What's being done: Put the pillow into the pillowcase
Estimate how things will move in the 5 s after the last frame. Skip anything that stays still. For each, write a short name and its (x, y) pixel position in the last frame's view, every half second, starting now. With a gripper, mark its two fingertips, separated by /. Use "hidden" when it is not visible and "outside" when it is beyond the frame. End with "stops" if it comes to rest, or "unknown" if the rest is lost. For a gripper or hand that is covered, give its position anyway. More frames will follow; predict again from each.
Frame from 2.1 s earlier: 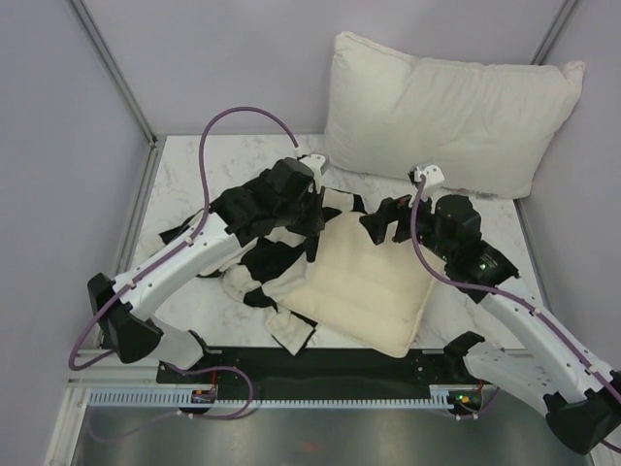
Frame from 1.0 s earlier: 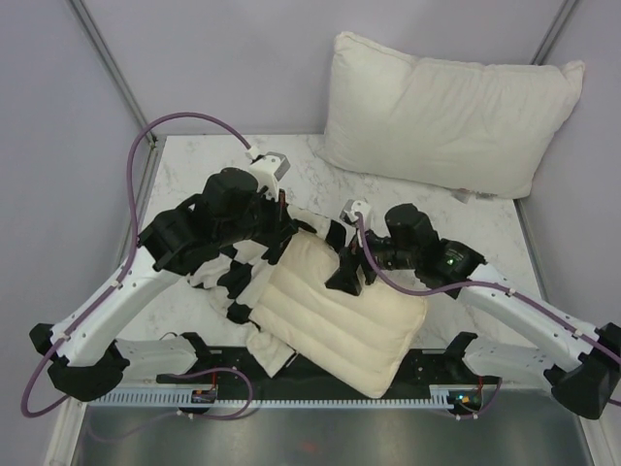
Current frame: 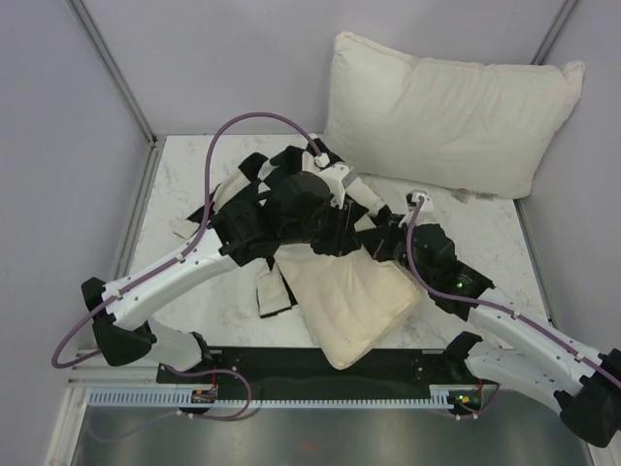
small cream pillow: (344, 285) (366, 282) (371, 283) (371, 283) (368, 280) (356, 267) (357, 259) (348, 257) (346, 260) (371, 261) (377, 270)
black and white checkered pillowcase: (278, 210) (325, 199) (316, 201) (319, 201) (320, 201) (322, 201) (315, 206) (302, 213) (299, 212) (308, 217) (309, 217)
robot's left gripper: (350, 241)/(361, 245) (267, 221)/(298, 221) (251, 269)/(281, 265) (261, 267)/(287, 261) (283, 271)/(283, 271) (295, 294)/(295, 294) (289, 294)/(289, 294) (295, 295)/(295, 295) (287, 301)/(289, 301) (263, 308)/(289, 308) (278, 305)/(307, 304)
robot's right gripper: (360, 232)/(360, 232) (392, 232)/(418, 244) (360, 246)/(394, 241) (314, 310)/(343, 289) (329, 293)/(332, 291) (319, 266)/(319, 266) (327, 243)/(327, 243) (317, 237)/(317, 237) (303, 245)/(320, 236) (349, 260)/(377, 249) (336, 281)/(361, 266)

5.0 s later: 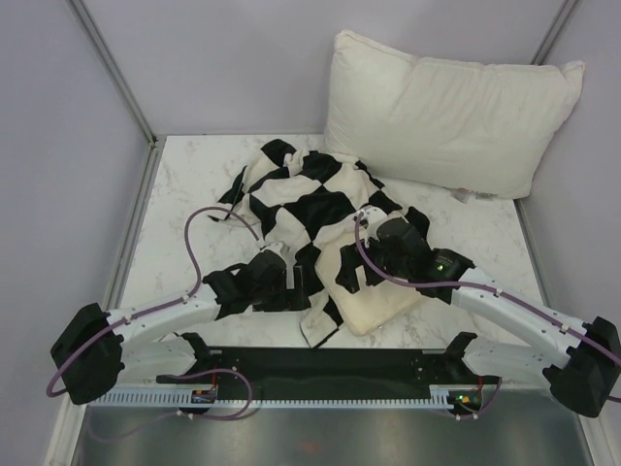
small cream pillow: (377, 271) (379, 271) (379, 272) (323, 286) (321, 286) (324, 289) (339, 215) (344, 185) (338, 146) (330, 190) (330, 185)
black and white checkered pillowcase: (309, 217) (307, 215) (306, 214) (299, 214) (299, 214) (299, 214) (310, 219) (308, 205) (321, 199) (326, 232) (321, 236)
robot's left gripper: (279, 305)/(308, 304) (313, 295)/(331, 294) (317, 294)/(317, 294) (258, 275)/(258, 275) (252, 278)/(252, 278) (257, 274)/(257, 274) (245, 199)/(245, 199) (239, 180)/(239, 180) (244, 160)/(244, 160) (257, 197)/(257, 197) (201, 178)/(201, 178)
robot's right gripper: (337, 279)/(363, 265) (374, 241)/(407, 236) (395, 236)/(429, 239) (412, 241)/(443, 252) (383, 261)/(410, 269) (379, 258)/(379, 258) (398, 158)/(398, 158) (404, 144)/(404, 144) (427, 132)/(427, 132) (415, 188)/(415, 188) (458, 157)/(458, 157)

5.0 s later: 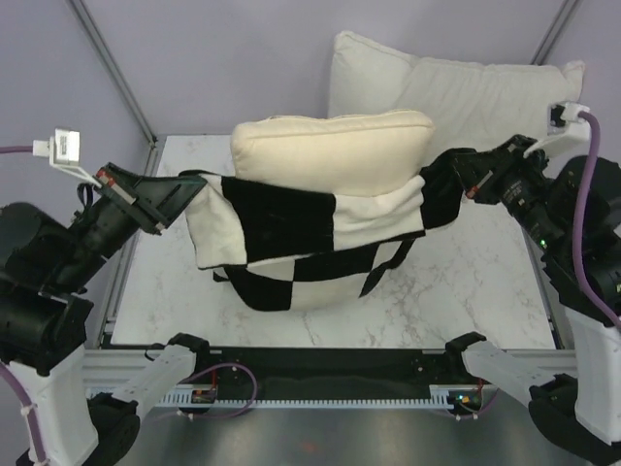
small cream pillow: (330, 184) (328, 223) hidden hidden hidden hidden hidden hidden hidden hidden hidden
black and white checkered pillowcase: (320, 236) (325, 248) (335, 195) (327, 208) (325, 232) (318, 212) (337, 204) (347, 271) (327, 289) (300, 284) (294, 289)
robot's left gripper: (204, 173)/(204, 173) (220, 183)/(220, 183) (162, 148)/(162, 148) (118, 147)/(118, 147) (153, 150)/(153, 150) (88, 162)/(88, 162) (103, 168)/(103, 168) (178, 162)/(178, 162) (219, 197)/(219, 197) (158, 171)/(168, 153) (139, 155)/(160, 126)
robot's right gripper: (454, 152)/(454, 152) (456, 163)/(456, 163) (527, 112)/(527, 112) (540, 89)/(540, 89) (524, 90)/(524, 90) (529, 76)/(529, 76) (593, 101)/(593, 101) (530, 103)/(530, 103) (379, 137)/(379, 137) (295, 94)/(320, 101) (330, 86)/(361, 89)

